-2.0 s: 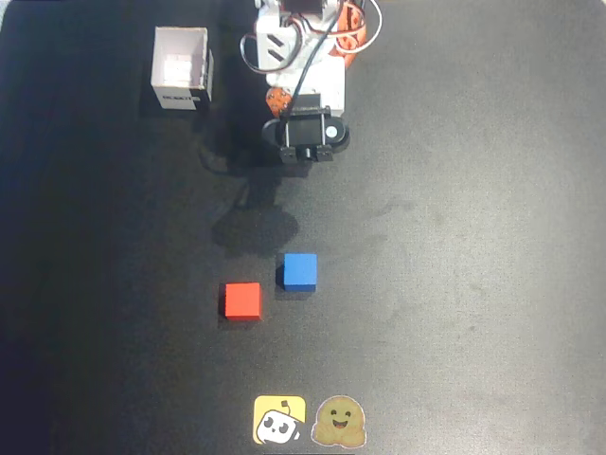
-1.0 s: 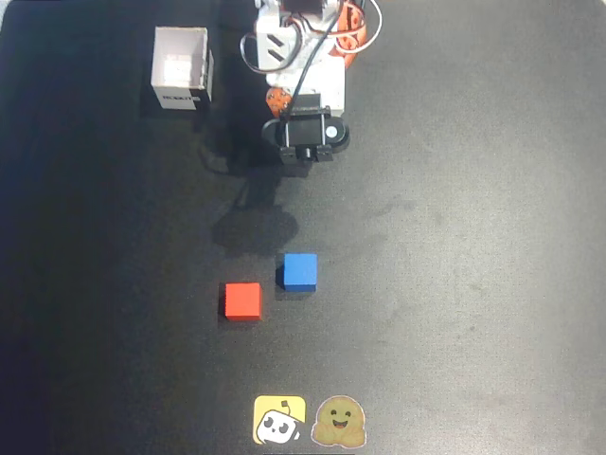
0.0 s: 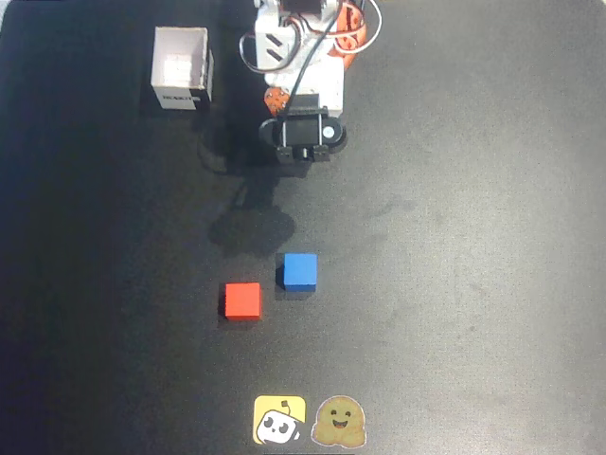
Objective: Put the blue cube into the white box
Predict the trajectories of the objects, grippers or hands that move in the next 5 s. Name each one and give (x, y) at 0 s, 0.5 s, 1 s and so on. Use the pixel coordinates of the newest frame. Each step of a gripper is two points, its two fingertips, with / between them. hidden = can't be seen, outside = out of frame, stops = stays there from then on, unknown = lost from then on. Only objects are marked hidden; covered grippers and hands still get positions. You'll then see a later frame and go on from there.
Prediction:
gripper: (299, 164)/(299, 164) (298, 165)/(298, 165) (285, 186)/(285, 186) (296, 246)/(296, 246) (296, 266)/(297, 261) (297, 270)/(302, 245) (304, 281)/(310, 248) (314, 283)/(320, 243) (314, 285)/(320, 238) (314, 287)/(321, 244) (308, 280)/(312, 257)

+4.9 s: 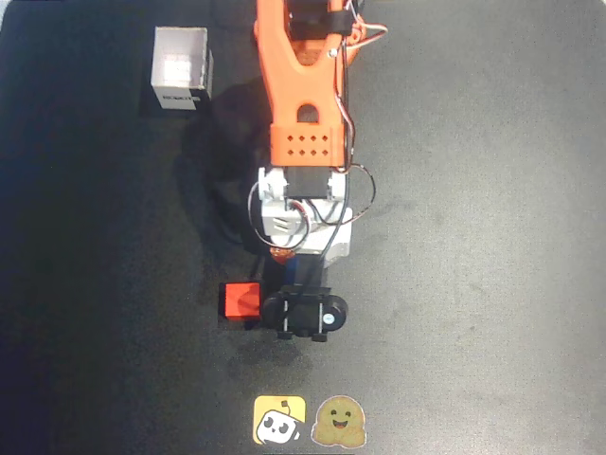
blue cube: (300, 272) (293, 263) (249, 238) (187, 173) (142, 77) (156, 43) (165, 41) (169, 52) (169, 52) (170, 56) (181, 65)
gripper: (308, 280)/(313, 257) (301, 267)/(306, 244) (251, 254)/(258, 230) (186, 194)/(199, 173) (137, 85)/(157, 69) (146, 35)/(168, 23) (164, 43)/(185, 32) (173, 63)/(195, 52) (172, 62)/(194, 52) (166, 59)/(198, 45) (152, 59)/(153, 59)

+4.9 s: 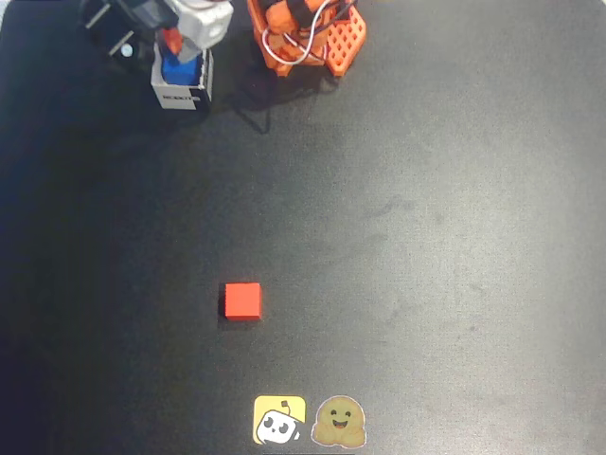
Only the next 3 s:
gripper: (161, 57)/(164, 56) (137, 130)/(137, 130) (285, 179)/(285, 179) (294, 144)/(294, 144) (297, 155)/(297, 155) (297, 171)/(297, 171) (297, 164)/(297, 164)

